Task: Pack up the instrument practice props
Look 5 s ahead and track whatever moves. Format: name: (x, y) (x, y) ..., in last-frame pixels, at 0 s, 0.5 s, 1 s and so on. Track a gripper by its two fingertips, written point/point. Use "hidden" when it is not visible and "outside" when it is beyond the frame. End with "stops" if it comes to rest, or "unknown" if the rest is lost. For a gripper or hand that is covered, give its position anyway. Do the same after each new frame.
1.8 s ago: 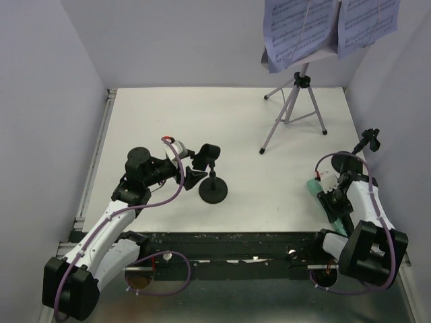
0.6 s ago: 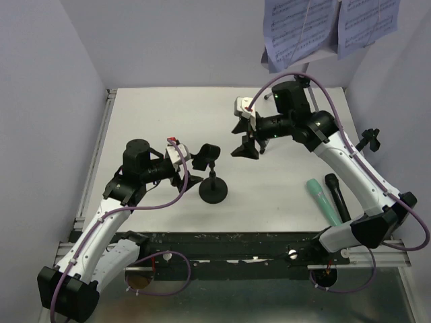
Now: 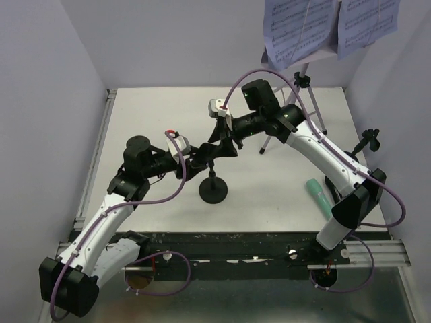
black desktop microphone stand: (211, 175) (211, 175) (213, 177) (213, 177) (213, 177) (217, 177) (241, 171) (287, 156) (318, 150) (322, 150) (322, 151)
robot's left gripper: (202, 151)/(208, 166) (204, 150)/(208, 160) (208, 160)/(210, 170) (207, 160)/(212, 183) (194, 158)/(203, 182) (190, 161)/(200, 184) (188, 157)/(199, 179) (190, 153)/(201, 174) stops
robot's right gripper: (210, 157)/(208, 143) (207, 151)/(206, 145) (213, 162)/(212, 155) (216, 172)/(214, 157) (215, 171)/(210, 152) (205, 167)/(202, 156) (241, 152)/(243, 141) (287, 138)/(296, 131) (323, 129)/(335, 125) (326, 129)/(338, 126) (325, 130)/(339, 127)

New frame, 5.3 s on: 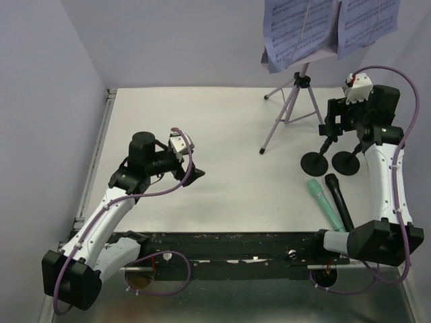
perforated tripod music stand: (308, 65) (308, 65) (308, 65) (308, 65) (306, 64) (281, 63) (243, 69) (222, 78) (221, 84) (221, 89) (221, 89)
lavender sheet music page: (299, 28) (299, 28) (299, 28) (299, 28) (295, 26) (261, 24) (210, 31) (178, 43) (175, 50) (173, 56) (171, 55)
lavender sheet music page: (368, 18) (368, 18) (368, 18) (368, 18) (366, 18) (338, 17) (293, 21) (270, 32) (273, 38) (277, 45) (276, 46)
robot's left gripper: (194, 152)/(205, 172) (225, 121)/(234, 139) (261, 109)/(268, 121) (280, 102)/(288, 112) (283, 108)/(284, 110) (262, 107)/(262, 107) (229, 120)/(229, 120) (213, 140)/(213, 140) (210, 145)/(210, 145) (209, 149)/(209, 149) (202, 150)/(208, 160)
robot's right gripper: (326, 119)/(350, 114) (322, 118)/(346, 108) (315, 123)/(336, 113) (317, 137)/(339, 127) (317, 140)/(338, 131) (316, 139)/(337, 130) (304, 140)/(320, 128) (260, 148)/(267, 130) (234, 135)/(240, 121) (241, 141)/(242, 138) (244, 155)/(249, 144)

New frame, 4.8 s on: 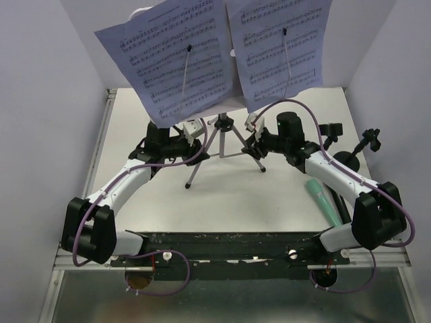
perforated tripod music stand: (221, 92) (220, 85) stops
lavender sheet music page: (172, 59) (169, 50) (168, 46) (168, 46) (168, 46) (168, 46) (159, 46) (154, 45) (136, 45) (114, 31) (83, 40)
lavender sheet music page: (279, 48) (273, 42) (271, 40) stops
robot's left gripper: (207, 150)/(210, 156) (199, 149)/(207, 161) (177, 170)/(189, 192) (127, 114)/(156, 135) (129, 62)/(156, 80) (126, 55)/(149, 74) (122, 50)/(136, 63) (126, 52)/(127, 53) (95, 31)/(95, 31) (51, 10)/(51, 10) (3, 11)/(3, 11)
robot's right gripper: (242, 150)/(246, 141) (248, 153)/(254, 142) (263, 173)/(271, 155) (250, 116)/(259, 88) (208, 109)/(211, 80) (186, 101)/(189, 75) (171, 99)/(173, 70) (169, 101)/(170, 72) (173, 97)/(179, 65) (198, 107)/(211, 74) (214, 126)/(224, 91)

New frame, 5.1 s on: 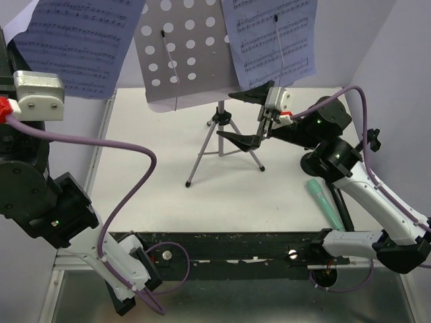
lavender sheet music page: (76, 44) (98, 131) (154, 152) (148, 167) (142, 181) (135, 187) (128, 187) stops
robot's left gripper: outside (62, 125)/(62, 125) (152, 164)/(152, 164) (147, 165)/(147, 165) (129, 179)/(129, 179) (112, 177)/(112, 177) (107, 176)/(107, 176) (100, 178)/(110, 181) (97, 175)/(110, 180) (127, 187)/(142, 200) (147, 140)/(160, 165)
robot's right gripper: (218, 129)/(229, 94) (234, 141)/(247, 110) (235, 145)/(248, 115) (236, 145)/(250, 116) (240, 146)/(254, 117) (239, 145)/(254, 117) (239, 145)/(253, 117) (238, 146)/(252, 118) (239, 146)/(253, 118) (244, 140)/(259, 110) (292, 76)/(323, 46)

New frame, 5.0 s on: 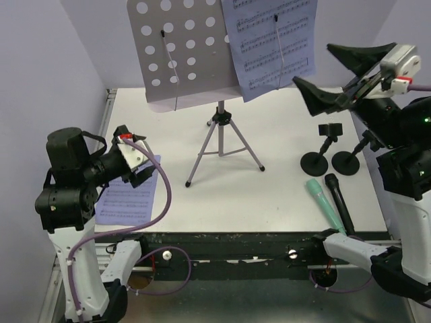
lavender sheet music page: (271, 40) (271, 40) (271, 41) (272, 42) (272, 43) (272, 43) (273, 43) (273, 43) (272, 42) (291, 32) (346, 18)
robot's left gripper: (147, 139)/(161, 164) (155, 109)/(169, 136) (149, 92)/(165, 117) (140, 76)/(159, 100) (143, 78)/(166, 111) (229, 68)/(236, 96) (256, 66)/(262, 96) (272, 56)/(286, 82) (276, 54)/(291, 80) (285, 49)/(298, 77) (278, 42)/(292, 72)
robot's right gripper: (294, 74)/(324, 45) (322, 37)/(348, 25) (308, 54)/(325, 39) (305, 72)/(322, 54) (305, 64)/(321, 45) (304, 70)/(309, 58) (306, 69)/(308, 63) (306, 65)/(307, 63) (303, 65)/(303, 65) (307, 61)/(307, 61) (383, 32)/(383, 32)

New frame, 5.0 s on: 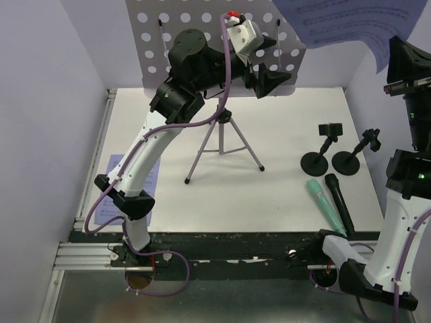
lavender sheet music page: (352, 17) (348, 98) (306, 153) (284, 140) (275, 163) (282, 176) (283, 170) (279, 168) (275, 168) (257, 174) (171, 176)
robot's left gripper: (275, 41)/(290, 72) (241, 53)/(257, 89) (225, 145)/(231, 172) (225, 162)/(233, 182) (236, 178)/(243, 184) (249, 186)/(255, 188) (247, 182)/(253, 187) (268, 165)/(273, 189) (268, 171)/(268, 171) (235, 175)/(235, 175) (144, 177)/(144, 177)
robot's right gripper: (396, 35)/(396, 35) (394, 106)/(394, 106) (308, 169)/(308, 169) (299, 150)/(299, 150) (291, 164)/(291, 164) (290, 167)/(290, 167) (293, 162)/(293, 162) (293, 158)/(293, 158) (291, 156)/(291, 163) (296, 155)/(304, 165) (297, 158)/(309, 164)

